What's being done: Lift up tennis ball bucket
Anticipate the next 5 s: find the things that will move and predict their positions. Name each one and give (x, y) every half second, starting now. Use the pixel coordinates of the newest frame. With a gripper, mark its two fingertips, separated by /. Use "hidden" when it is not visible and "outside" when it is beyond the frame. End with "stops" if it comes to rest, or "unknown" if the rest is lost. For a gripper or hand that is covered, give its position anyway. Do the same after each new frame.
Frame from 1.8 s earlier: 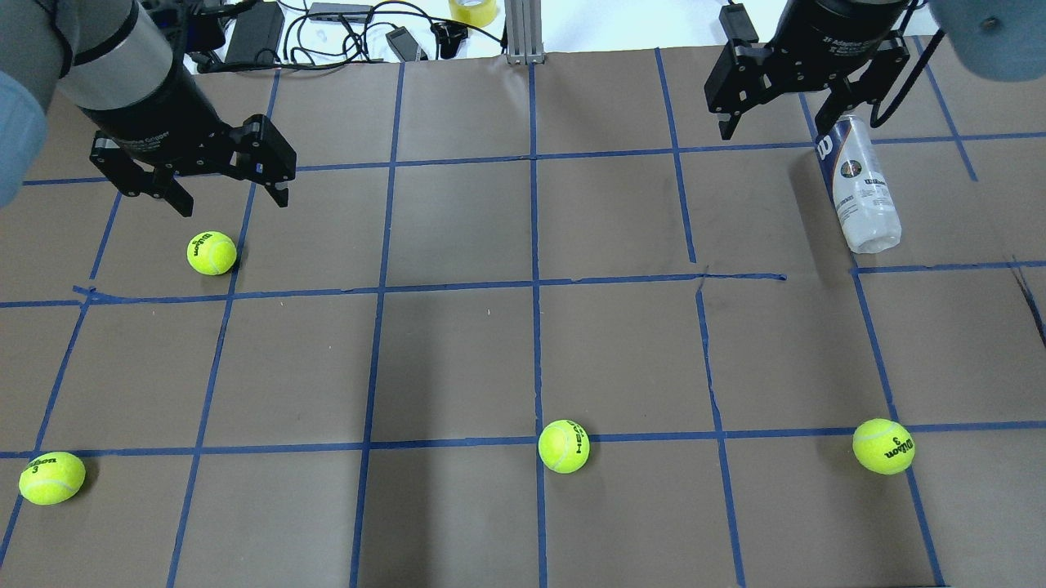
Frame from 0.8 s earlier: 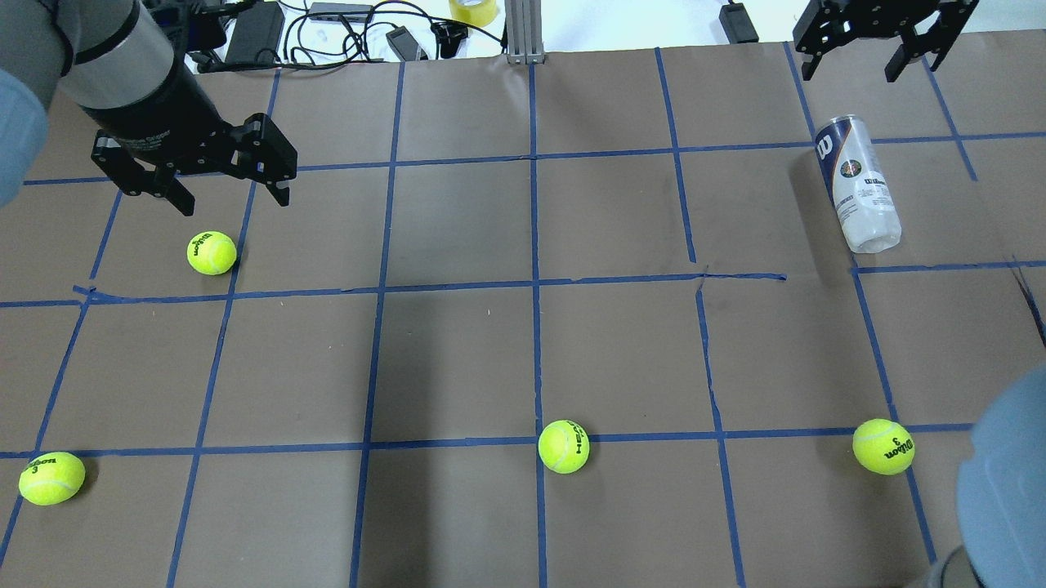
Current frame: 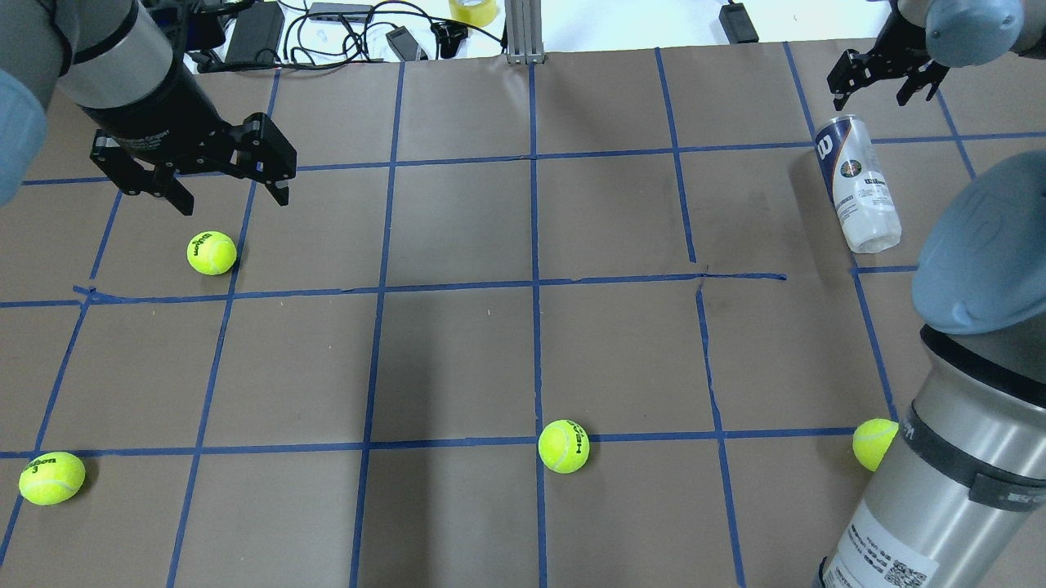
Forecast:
white and blue tennis ball can: (858, 185) (858, 185) (858, 185) (858, 185) (857, 182) (847, 157) (714, 164) (604, 187) (530, 214) hidden hidden
robot's right gripper: (841, 104)/(899, 100) (825, 127)/(880, 123) (817, 140)/(870, 135) (816, 137)/(868, 132) (816, 139)/(863, 135) (797, 109)/(842, 103) (656, 113)/(697, 91) (515, 181)/(538, 141) (456, 238)/(456, 191) (438, 274)/(431, 227) (435, 284)/(430, 230)

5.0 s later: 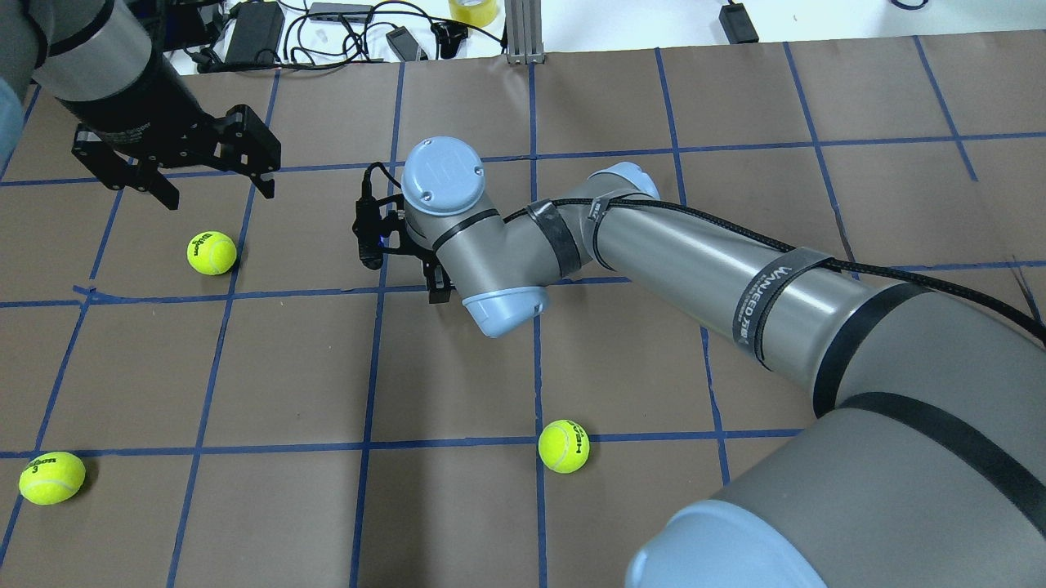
white and blue tennis ball can: hidden hidden (492, 256) (492, 256) (492, 256) (492, 256) (492, 256) (492, 252) (450, 223) (387, 171) (376, 147)
robot's left gripper: (180, 202)/(268, 191) (174, 203)/(262, 192) (216, 199)/(296, 185) (336, 216)/(393, 194) (392, 240)/(437, 215) (412, 256)/(453, 231) (425, 261)/(463, 234) (441, 253)/(463, 235) (430, 201)/(440, 191) (372, 117)/(374, 115) (390, 85)/(393, 85)
robot's right gripper: (435, 284)/(430, 229) (477, 236)/(477, 178) (561, 178)/(575, 118) (620, 146)/(656, 87) (665, 122)/(730, 73) (725, 145)/(809, 115) (732, 169)/(830, 160) (726, 182)/(824, 178) (729, 188)/(826, 183) stops

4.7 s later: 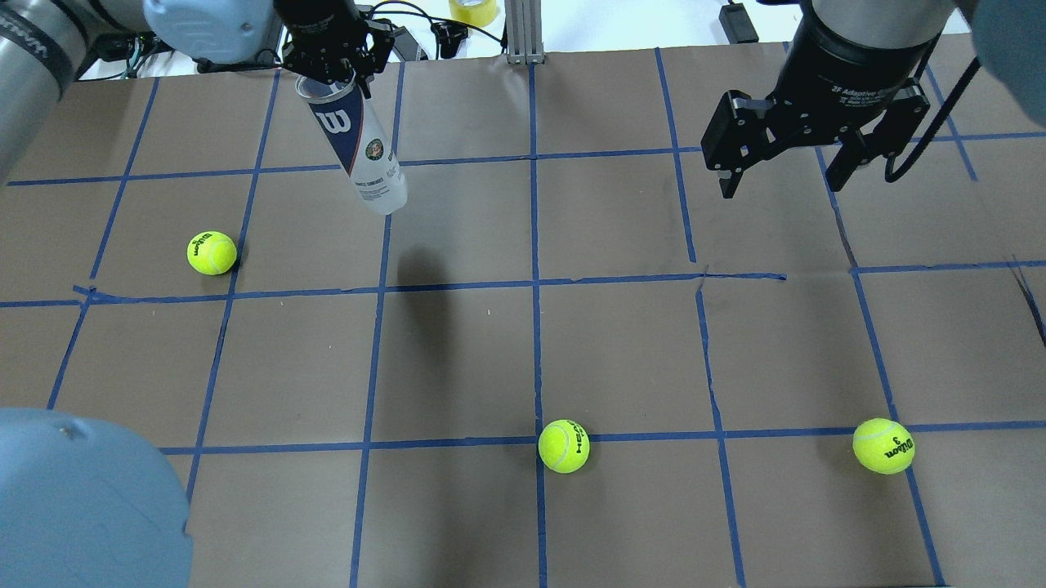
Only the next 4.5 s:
white and blue tennis ball can: (355, 142) (394, 152) (433, 161) (452, 172) (471, 176) (476, 174) stops
robot's left gripper: (363, 95)/(366, 94) (415, 97)/(418, 97) (450, 120)/(453, 120) (463, 135)/(465, 135) (446, 138)/(489, 134) (433, 135)/(497, 131) (418, 113)/(487, 105) (328, 97)/(403, 87) (212, 106)/(295, 99) (168, 146)/(256, 140)
robot's right gripper: (729, 190)/(826, 184) (730, 190)/(827, 184) (734, 189)/(831, 182) (735, 189)/(833, 182) (735, 189)/(832, 182) (735, 190)/(832, 182) (732, 158)/(829, 152) stops

